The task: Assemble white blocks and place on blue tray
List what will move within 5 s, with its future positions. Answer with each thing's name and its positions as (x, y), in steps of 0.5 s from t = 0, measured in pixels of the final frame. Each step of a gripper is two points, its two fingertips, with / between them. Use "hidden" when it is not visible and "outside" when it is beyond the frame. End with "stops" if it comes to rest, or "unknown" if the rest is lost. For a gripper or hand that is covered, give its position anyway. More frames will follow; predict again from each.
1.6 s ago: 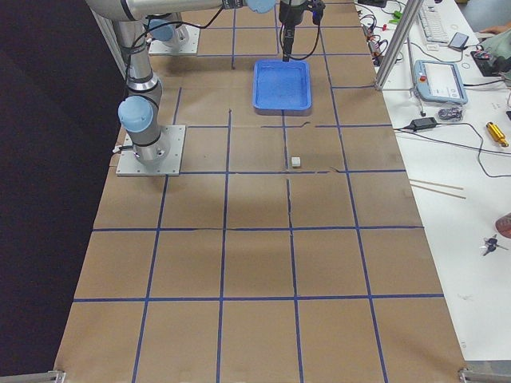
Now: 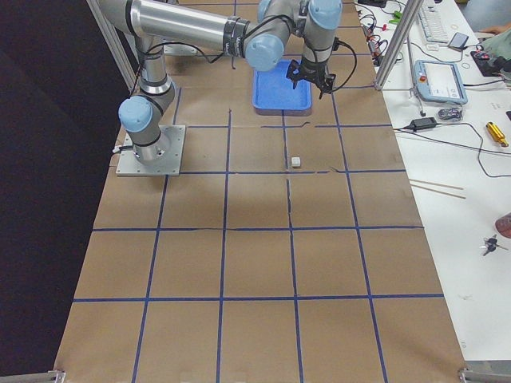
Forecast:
white block: hidden hidden hidden (283, 28) (283, 28) (284, 28) (285, 26) (286, 30) (289, 40) (291, 51) (288, 61)
robot's left gripper: outside outside/(279, 5) (296, 8)/(280, 9) (294, 15)/(279, 16) (291, 23)/(276, 23) (289, 26)/(275, 26) (287, 27)/(278, 27) (290, 22)/(284, 22) (299, 29)/(293, 29) (297, 48)/(290, 48) (288, 67)/(281, 67)
robot's right gripper: (296, 86)/(320, 96) (297, 111)/(322, 116) (299, 139)/(323, 140) (292, 150)/(314, 150) (288, 157)/(309, 157) (286, 158)/(307, 159) (288, 159)/(306, 159) (289, 161)/(304, 161) (290, 160)/(302, 161) (294, 160)/(302, 160) (300, 145)/(308, 146)

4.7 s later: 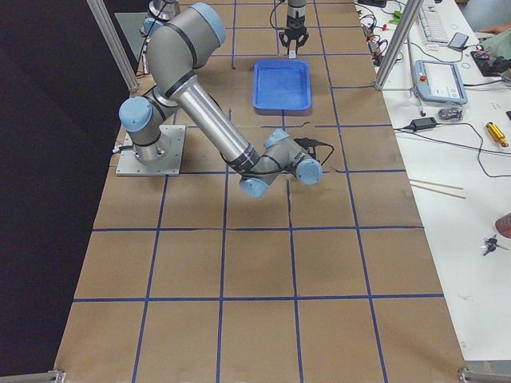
white block: (292, 54) (286, 64) (282, 72) hidden hidden hidden hidden hidden hidden hidden hidden
robot's left gripper: (295, 54)/(288, 54) (286, 71)/(279, 71) (283, 81)/(277, 80) (282, 81)/(275, 81) (282, 82)/(273, 81) (289, 67)/(271, 67) (286, 38)/(267, 38) (281, 15)/(263, 18) outside/(262, 4) outside outside
robot's right gripper: (295, 158)/(304, 159) (301, 135)/(309, 135) (298, 106)/(307, 106) (293, 98)/(302, 97) (288, 100)/(296, 99) (280, 103)/(288, 103) (276, 103)/(284, 102) (275, 95)/(283, 94) (275, 87)/(282, 86) stops

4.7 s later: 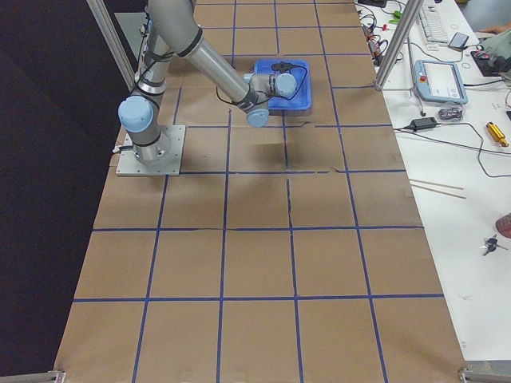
robot's right gripper: (275, 88)/(282, 88) (274, 90)/(281, 90) (272, 89)/(279, 88) (273, 88)/(280, 88) (273, 89)/(280, 89) (273, 88)/(279, 88) (272, 88)/(279, 88) (272, 88)/(279, 87) (271, 86)/(281, 86) (269, 85)/(287, 85) (277, 80)/(295, 84)

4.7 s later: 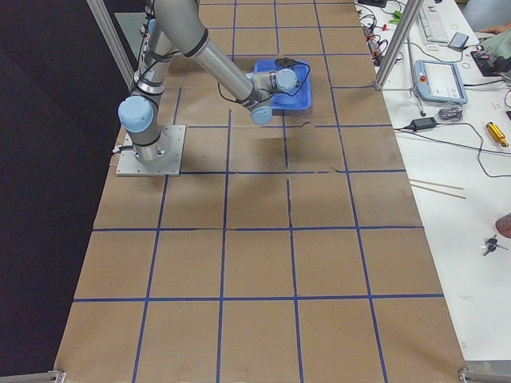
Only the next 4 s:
robot's right gripper: (271, 83)/(290, 84) (279, 79)/(297, 84) (283, 80)/(298, 91) (282, 81)/(295, 96) (282, 78)/(291, 95) (287, 71)/(293, 88) (288, 65)/(291, 82) (281, 53)/(282, 70) (280, 47)/(280, 63)

